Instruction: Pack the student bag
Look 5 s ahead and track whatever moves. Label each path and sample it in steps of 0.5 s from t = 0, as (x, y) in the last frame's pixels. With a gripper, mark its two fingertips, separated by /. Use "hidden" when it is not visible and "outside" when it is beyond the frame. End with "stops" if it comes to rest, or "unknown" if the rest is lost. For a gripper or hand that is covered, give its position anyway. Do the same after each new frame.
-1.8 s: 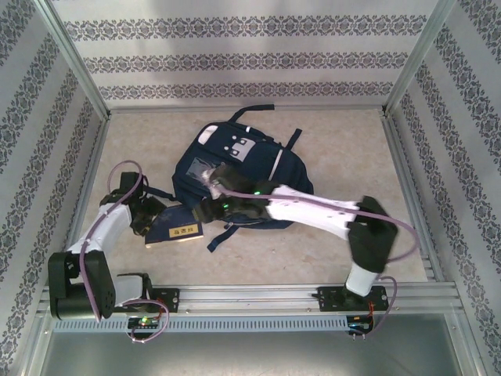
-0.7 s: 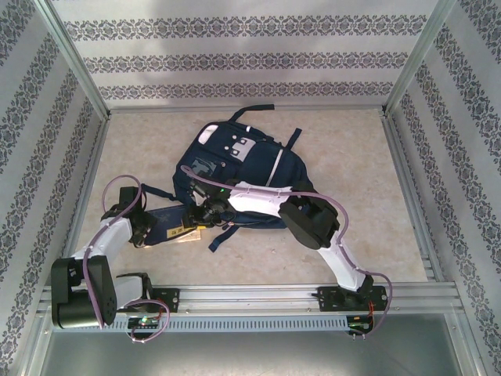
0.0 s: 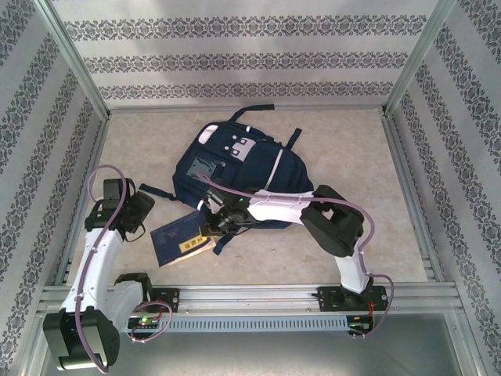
blue book with yellow label: (182, 237) (196, 247) (193, 246) (193, 244) (200, 231) (210, 210) (238, 203) (240, 198) (225, 153) (205, 127) (206, 129)
robot's left gripper: (137, 218)/(148, 203) (160, 248)/(173, 235) (160, 249)/(173, 238) (159, 243)/(173, 231) (150, 203)/(166, 192) (191, 184)/(205, 187) (218, 188)/(227, 203) (230, 201)/(231, 202) (214, 155)/(216, 155) (198, 135)/(198, 134) (198, 137)/(198, 135)
robot's right gripper: (203, 234)/(205, 234) (215, 239)/(222, 240) (207, 232)/(215, 235) (211, 235)/(212, 235) (208, 223)/(210, 223) (229, 208)/(230, 206) (256, 200)/(257, 198) (259, 199)/(262, 183) (265, 165)/(281, 158) (248, 150)/(255, 165) (229, 140)/(231, 154)

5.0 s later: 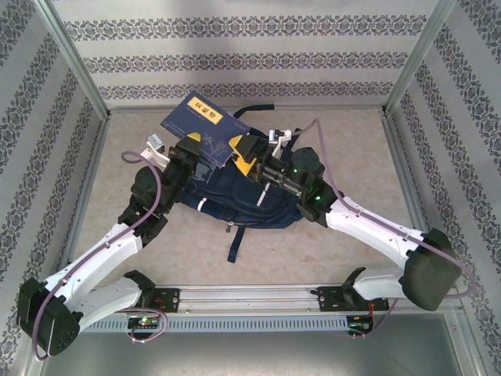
navy blue backpack: (242, 174) (242, 174) (242, 174) (242, 174) (242, 174) (240, 176) (234, 180) (233, 183) stops
blue book with yellow label: (206, 128) (211, 130) (252, 138) (335, 158) (334, 179) (324, 179) (309, 174) (297, 173) (283, 173) (275, 173) (273, 173)
robot's left gripper: (198, 137)/(198, 136) (200, 137)/(200, 136) (210, 150)/(217, 138) (256, 158)/(271, 157) (277, 183)/(284, 185) (274, 178)/(274, 178) (250, 157)/(250, 157) (241, 155)/(241, 155) (241, 153)/(242, 153) (234, 154)/(250, 157) (258, 172)/(274, 182)
robot's right gripper: (232, 142)/(234, 156) (225, 132)/(226, 138) (259, 137)/(259, 138) (343, 166)/(344, 167) (343, 185)/(345, 186) (337, 187)/(339, 188) (315, 177)/(316, 178) (331, 180)/(333, 181) (309, 178)/(310, 180) (283, 170)/(284, 172) (281, 170)/(281, 172)

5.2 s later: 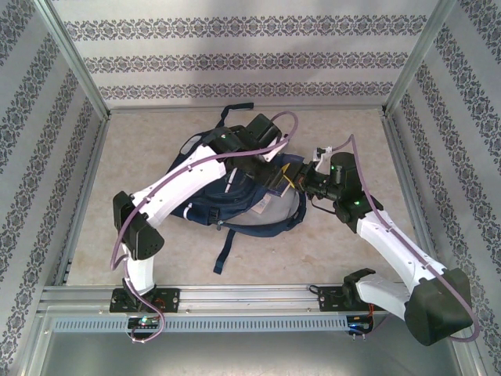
navy blue backpack: (236, 184) (235, 185) (229, 190) (225, 192) (226, 188) (227, 181) (227, 178) stops
blue book with yellow label: (273, 173) (273, 176) (262, 187) hidden hidden hidden hidden hidden hidden hidden hidden
robot's left gripper: (262, 170)/(275, 179) (265, 170)/(265, 170) (238, 155)/(238, 155) (241, 159)/(241, 159) (241, 153)/(242, 154) (258, 153)/(259, 153) (273, 168)/(287, 168) (208, 150)/(223, 146) (199, 156)/(214, 150) (196, 158)/(211, 152) (195, 167)/(211, 160)
robot's right gripper: (281, 171)/(282, 172) (282, 174)/(283, 175) (276, 191)/(277, 192) (243, 186)/(244, 187) (208, 171)/(219, 181) (260, 182)/(280, 188) (269, 212)/(276, 211) (220, 227)/(230, 225) (220, 229)/(236, 230) (236, 228)/(237, 228) (242, 227)/(243, 227)

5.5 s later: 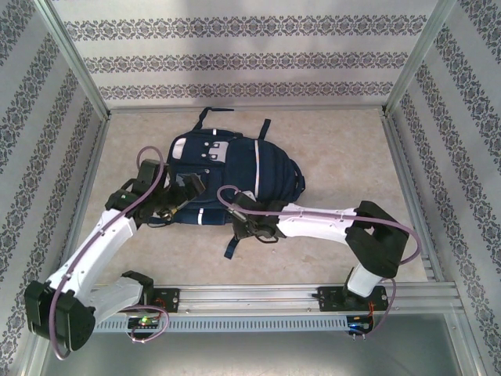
navy blue backpack: (230, 178) (230, 178) (230, 178) (240, 174) (250, 170) (253, 168) (253, 168) (252, 169) (251, 169) (247, 168) (247, 168)
robot's left gripper: (179, 206)/(200, 190) (185, 222)/(201, 204) (190, 214)/(195, 209) (188, 211)/(193, 206) (186, 178)/(204, 163) (198, 213)/(208, 199) (214, 204)/(219, 198) (217, 201)/(218, 200) (213, 198)/(213, 198) (189, 198)/(201, 182) (199, 213)/(210, 198)
robot's right gripper: (241, 226)/(242, 226) (238, 228)/(238, 228) (243, 227)/(243, 227) (266, 220)/(266, 220) (237, 220)/(237, 220) (228, 222)/(228, 222) (227, 223)/(228, 223) (244, 227)/(245, 227) (274, 226)/(274, 226) (227, 215)/(227, 214) (239, 219)/(249, 218)

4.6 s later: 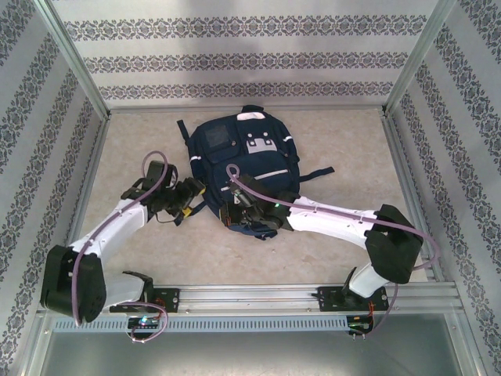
robot's left gripper: (192, 207)/(203, 191) (199, 213)/(210, 198) (199, 214)/(210, 200) (199, 215)/(209, 201) (210, 222)/(224, 209) (221, 213)/(221, 212) (222, 210)/(222, 210) (217, 203)/(217, 203) (185, 191)/(201, 178) (197, 221)/(213, 207) (211, 216)/(222, 206)
robot's right gripper: (223, 215)/(223, 215) (243, 223)/(253, 222) (238, 225)/(254, 229) (246, 224)/(250, 226) (247, 224)/(248, 224) (246, 223)/(246, 223) (269, 220)/(269, 220) (281, 212)/(282, 211) (261, 212)/(261, 212) (242, 218)/(242, 218) (239, 221)/(240, 221)

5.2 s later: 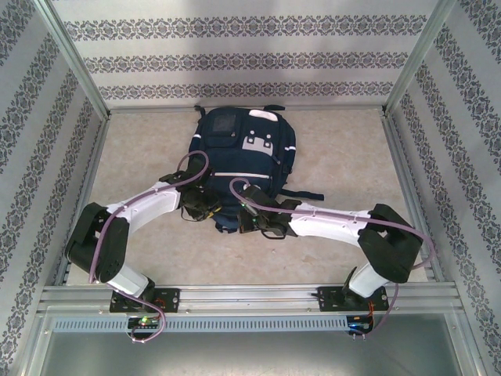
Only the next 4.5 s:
navy blue backpack: (240, 165) (241, 163) (242, 161) (242, 161) (241, 161) (241, 161) (241, 161) (244, 163) (252, 180) (254, 183)
robot's left gripper: (213, 212)/(217, 209) (214, 210)/(215, 209) (198, 195)/(210, 188) (180, 197)/(198, 181) (199, 214)/(212, 202) (203, 211)/(207, 207) (203, 211)/(207, 208) (217, 215)/(218, 214) (249, 239)/(258, 239) (260, 244)/(278, 248)
robot's right gripper: (243, 220)/(243, 220) (260, 210)/(260, 210) (250, 216)/(250, 215) (228, 221)/(229, 221) (225, 220)/(226, 220) (237, 218)/(238, 218) (264, 209)/(265, 209) (270, 200)/(285, 201) (309, 187)/(327, 194) (306, 187)/(331, 195)

